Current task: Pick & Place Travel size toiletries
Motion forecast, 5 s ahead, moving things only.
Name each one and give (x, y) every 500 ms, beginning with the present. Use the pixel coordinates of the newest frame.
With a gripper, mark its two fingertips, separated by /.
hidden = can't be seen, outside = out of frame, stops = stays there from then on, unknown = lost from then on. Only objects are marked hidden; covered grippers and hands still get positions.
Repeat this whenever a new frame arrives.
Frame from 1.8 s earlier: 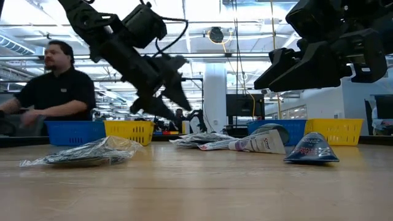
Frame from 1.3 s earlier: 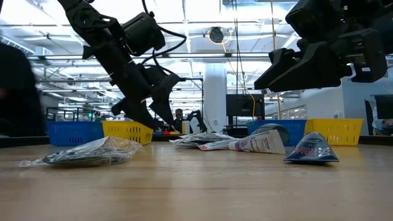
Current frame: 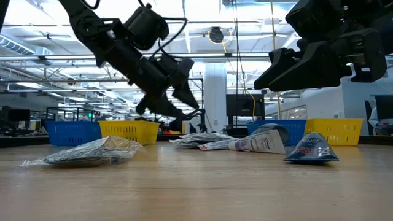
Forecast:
black cable in plastic bag: (208, 139) (208, 139) (208, 139) (218, 133) (231, 106) (237, 88) (239, 86) (268, 84) (269, 96) (267, 108) (268, 115)
robot's left gripper: (186, 117)/(200, 108) (196, 121)/(211, 117) (205, 138)/(217, 138) (216, 129)/(217, 129) (227, 93)/(227, 93) (238, 73)/(238, 73) (239, 71)/(241, 71) (215, 50)/(228, 47) (204, 55)/(218, 51) stops
robot's right gripper: (265, 92)/(253, 90) (263, 88)/(251, 87) (264, 90)/(252, 89) (260, 92)/(250, 89) (269, 79)/(268, 82) (256, 89)/(255, 94) (251, 88)/(251, 89) (277, 86)/(278, 87) (283, 109)/(285, 109) (275, 115)/(277, 115) (273, 116)/(276, 117)

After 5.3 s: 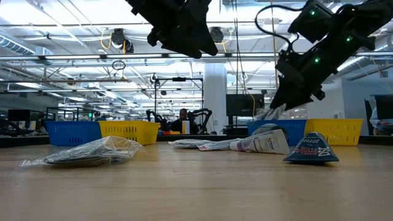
black cable in plastic bag: (268, 119) (267, 119) (267, 120) (270, 127) (272, 131) (272, 131) (272, 131) hidden hidden hidden (272, 131)
white lotion tube: (262, 143) (262, 143) (262, 143) (262, 143) (262, 143) (262, 143) (262, 143) (266, 140) (286, 123) (305, 106) (321, 97)
dark gray bottle: (270, 136) (270, 136) (270, 136) (270, 136) (270, 136) (270, 136) (270, 136) (271, 136) (273, 136) (276, 137) (278, 137)
robot's left gripper: (203, 57)/(217, 53) (203, 57)/(217, 53) (203, 57)/(217, 53) (203, 57)/(217, 53) (201, 60)/(216, 56) (199, 62)/(211, 59) (194, 77)/(207, 74) (196, 83)/(208, 80) stops
robot's right gripper: (271, 111)/(278, 114) (281, 110)/(286, 112) (280, 117)/(281, 118) (282, 99)/(289, 102) (270, 93)/(272, 96) (271, 87)/(267, 88) (259, 106)/(249, 106) (241, 147)/(242, 140) (251, 154)/(250, 151) (275, 106)/(275, 106) (312, 107)/(314, 106)

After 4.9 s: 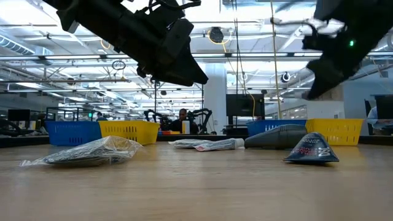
white lotion tube: (321, 93) (322, 116) hidden hidden hidden hidden hidden hidden hidden hidden hidden
dark blue tube: (312, 149) (312, 149) (312, 149) (312, 149) (312, 149) (312, 149) (312, 149) (312, 149) (312, 149) (311, 149) (302, 148)
robot's left gripper: (196, 84)/(208, 81) (195, 84)/(208, 81) (195, 84)/(208, 81) (195, 84)/(208, 81) (195, 84)/(208, 81) (198, 79)/(211, 74) (225, 64)/(240, 55) (287, 111)/(311, 109) (283, 124)/(326, 120) (294, 148)/(339, 144) (281, 155)/(314, 159)
robot's right gripper: (310, 102)/(311, 101) (302, 122)/(304, 122) (306, 131)/(308, 131) (304, 133)/(310, 132) (292, 100)/(297, 102) (300, 39)/(291, 46) outside/(370, 93) outside/(358, 96) outside/(371, 83) outside/(371, 85) outside/(372, 90)

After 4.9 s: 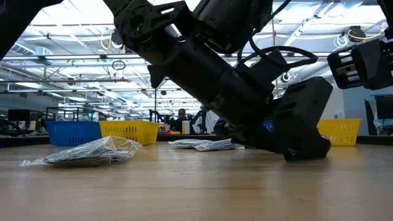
dark blue tube: (306, 149) (286, 147) (262, 138) (194, 113) (128, 104) (95, 99) (88, 107) (88, 115) hidden hidden hidden
robot's left gripper: (282, 154)/(319, 157) (286, 152)/(305, 155) (273, 133)/(287, 136) (196, 117)/(207, 123) (128, 105)/(137, 107) (103, 101)/(112, 101) (90, 111)/(99, 114) (83, 119)/(92, 123) (85, 128)/(93, 132) (80, 125)/(93, 133) (90, 112)/(104, 117)
robot's right gripper: outside/(372, 89) outside/(372, 91) outside/(373, 96) outside/(349, 94) (338, 92)/(313, 97) (314, 101)/(295, 105) (305, 117)/(289, 119) (315, 117)/(294, 119) stops

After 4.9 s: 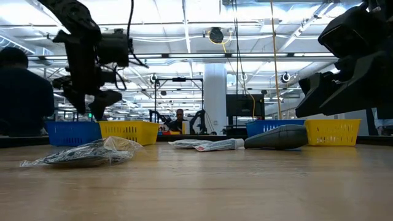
dark gray bottle: (278, 137) (278, 137) (278, 137) (278, 137) (277, 137) (274, 137) (276, 118) (278, 99) (277, 85) (273, 82) (256, 88)
small toothpaste tube: (219, 145) (219, 145) (219, 145) (219, 145) (219, 145) (214, 145) (212, 145) stops
robot's left gripper: (84, 115)/(98, 121) (125, 94)/(134, 93) (135, 107)/(136, 105) (165, 132)/(171, 132) (173, 123)/(180, 120) (173, 122)/(180, 119) (227, 54)/(236, 48) (262, 70)/(279, 65) (274, 82)/(293, 77) (276, 84)/(291, 79) (276, 86)/(290, 82)
robot's right gripper: (315, 117)/(294, 119) (319, 117)/(297, 120) (318, 114)/(296, 117) (305, 124)/(285, 119) (278, 136)/(279, 128) (278, 143)/(278, 140) (292, 122)/(280, 118) (298, 98)/(281, 97) (294, 88)/(278, 89) (288, 85)/(275, 86) (299, 94)/(276, 93)

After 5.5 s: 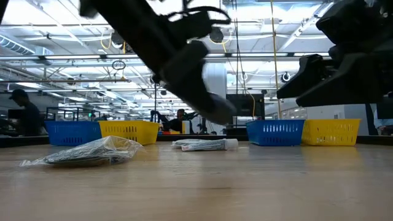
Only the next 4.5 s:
dark gray bottle: (209, 104) (142, 100) (129, 121) (128, 130) hidden hidden hidden hidden hidden hidden
dark item in clear plastic bag: (88, 152) (88, 152) (88, 152) (88, 152) (88, 152) (88, 152) (88, 152) (88, 152) (101, 153) (117, 149)
robot's left gripper: (205, 105)/(214, 109) (120, 98)/(131, 105) (126, 120)/(138, 125) (125, 125)/(138, 129) (123, 125)/(138, 130) (119, 123)/(134, 129) (150, 93)/(162, 93) (158, 94)/(151, 88) (129, 139)/(128, 141) (143, 147)/(142, 146)
robot's right gripper: (294, 107)/(277, 101) (293, 105)/(277, 101) (294, 106)/(277, 101) (294, 106)/(277, 102) (294, 106)/(277, 102) (294, 106)/(277, 102) (301, 113)/(281, 108) (323, 108)/(291, 102) (318, 106)/(288, 101) (315, 106)/(286, 101)

